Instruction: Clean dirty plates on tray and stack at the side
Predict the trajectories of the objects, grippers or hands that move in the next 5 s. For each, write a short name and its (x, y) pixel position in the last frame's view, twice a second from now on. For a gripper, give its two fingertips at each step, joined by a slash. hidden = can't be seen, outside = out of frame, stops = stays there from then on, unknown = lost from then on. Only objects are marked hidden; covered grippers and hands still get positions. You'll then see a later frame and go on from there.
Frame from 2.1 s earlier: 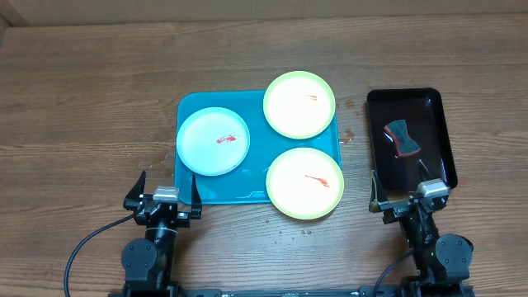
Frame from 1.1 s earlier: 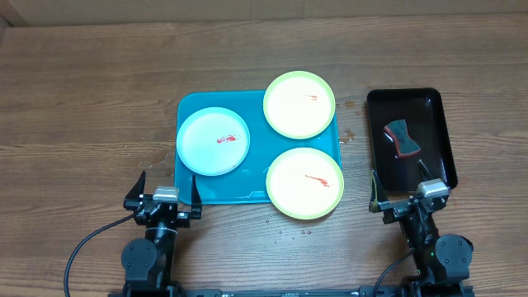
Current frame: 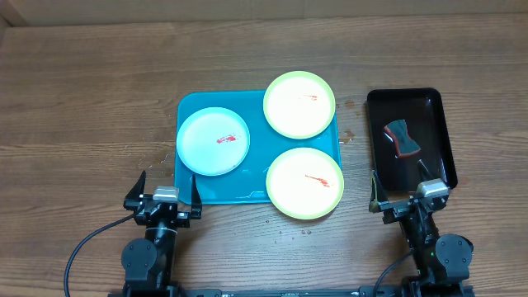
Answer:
robot's left gripper: (146, 172)/(192, 176) (157, 166)/(203, 176) (161, 119)/(207, 134) (178, 110)/(217, 119) (182, 115)/(220, 121) (170, 136)/(198, 135) (170, 145)/(185, 144) (171, 138)/(182, 137) (173, 143)/(181, 142) (173, 149)/(182, 148) (176, 147)/(185, 146)
robot's right gripper: (372, 172)/(417, 162) (373, 171)/(417, 161) (384, 161)/(432, 153) (384, 128)/(432, 124) (360, 124)/(400, 122) (361, 124)/(397, 122) (363, 123)/(394, 122) (365, 126)/(393, 125) stops

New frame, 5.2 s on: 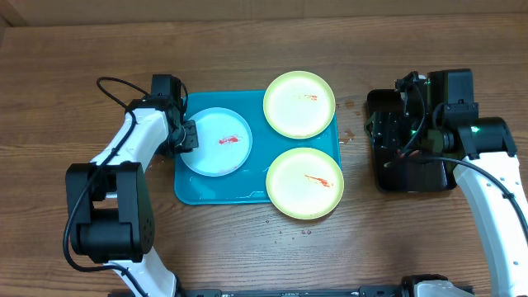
light blue plate: (215, 142) (221, 146) (224, 145) (224, 143) (224, 142) stops
red and dark green sponge: (402, 139) (402, 139) (402, 139) (402, 139) (402, 139) (402, 139) (402, 139) (402, 130) (376, 93) (263, 97) (244, 128)
robot's left gripper: (179, 148)/(187, 146) (181, 144)/(197, 142) (190, 144)/(191, 144) stops
robot's right gripper: (365, 129)/(393, 128) (365, 129)/(393, 128) (365, 129)/(393, 128) (382, 125)/(406, 132) (399, 136)/(423, 142) (404, 129)/(422, 129) (397, 136)/(410, 135) (402, 139)/(403, 139) (381, 82)/(381, 82) (258, 99)/(258, 99) (246, 123)/(246, 123)

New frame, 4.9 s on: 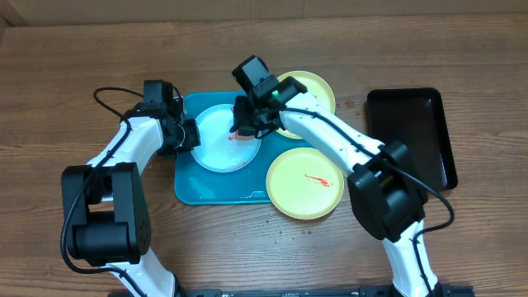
light blue plate: (225, 138) (225, 138) (225, 138) (226, 138) (225, 135) (224, 133) (219, 127) (212, 114) (207, 102) (199, 91) (186, 93)
red and dark green sponge: (244, 126) (245, 134) (235, 146) (250, 137) (233, 132) (266, 103) (301, 78) (335, 76) (348, 78) stops
robot's left gripper: (192, 143)/(192, 143) (192, 143)/(192, 143) (192, 143)/(192, 143) (192, 143)/(192, 143) (192, 142)/(192, 142) (192, 141)/(192, 141) (187, 127)/(187, 127) (179, 101)/(180, 101) (172, 95)/(172, 95) (176, 85)/(177, 85) (180, 81)/(180, 81)
robot's right gripper: (246, 120)/(246, 120) (246, 130)/(246, 130) (232, 146)/(232, 146) (252, 133)/(252, 133) (231, 132)/(231, 132) (233, 143)/(234, 143) (304, 75)/(304, 75) (336, 74)/(336, 74) (351, 76)/(351, 76) stops

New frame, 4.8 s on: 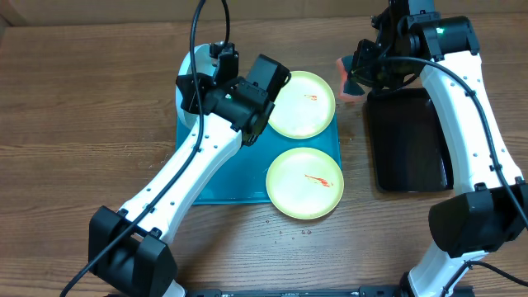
light blue plate: (198, 87) (168, 104) (138, 121) (120, 153) (130, 153) (134, 153) stops
robot's left gripper: (179, 81)/(179, 81) (184, 104)/(184, 104) (109, 130)/(109, 130) (92, 173)/(92, 173) (98, 183)/(120, 161) (135, 109)/(171, 96) (212, 106)/(248, 99) (220, 106)/(251, 97) (237, 101)/(271, 95) (250, 110)/(278, 103) (261, 124)/(275, 120)

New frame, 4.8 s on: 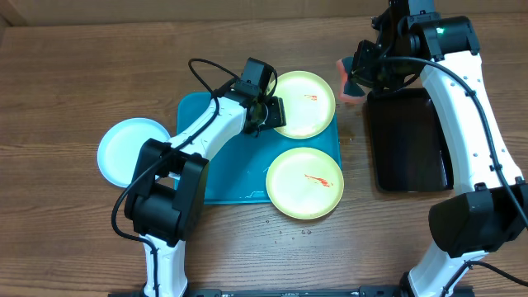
yellow-green plate: (299, 105) (299, 105) (299, 105) (292, 104) (276, 113) (255, 127) (243, 136) (243, 135) (243, 134) (242, 131) (243, 128)
robot's left gripper: (261, 121)/(282, 116) (260, 120)/(269, 117) (262, 117)/(270, 116) (266, 114)/(267, 114) (222, 105)/(222, 105) (211, 121)/(213, 121) (209, 131)/(223, 131) (187, 127)/(201, 125) (196, 152)/(214, 143) (202, 151)/(212, 144) (213, 151)/(221, 146)

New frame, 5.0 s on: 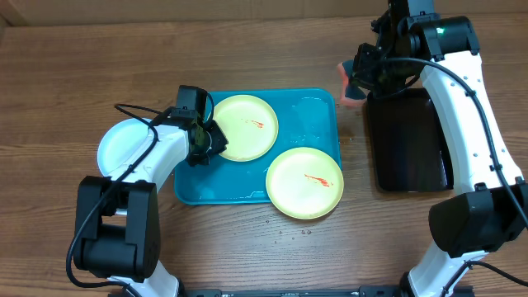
yellow-green plate: (243, 128) (244, 130) (244, 134) (243, 139) (243, 141) (243, 144) (243, 144) (245, 145) (246, 146) (244, 143) (243, 135)
red and dark green sponge: (351, 83) (351, 83) (351, 84) (350, 83) (332, 94) (291, 122) (264, 141) (258, 148) (250, 154) (240, 156) (256, 146)
robot's left gripper: (213, 151)/(221, 146) (213, 150)/(218, 147) (213, 150)/(213, 150) (204, 140)/(204, 140) (209, 144)/(209, 144) (213, 146)/(213, 146) (208, 143)/(208, 143) (209, 142)/(209, 142) (214, 144)/(214, 144) (209, 139)/(209, 139) (209, 139)/(209, 139)
robot's right gripper: (352, 82)/(352, 82) (352, 82)/(352, 82) (353, 83)/(353, 83) (353, 86)/(353, 86) (320, 82)/(320, 82) (280, 110)/(280, 110) (260, 138)/(260, 138) (245, 142)/(245, 142) (266, 142)/(266, 142) (244, 143)/(244, 143) (264, 144)/(264, 144)

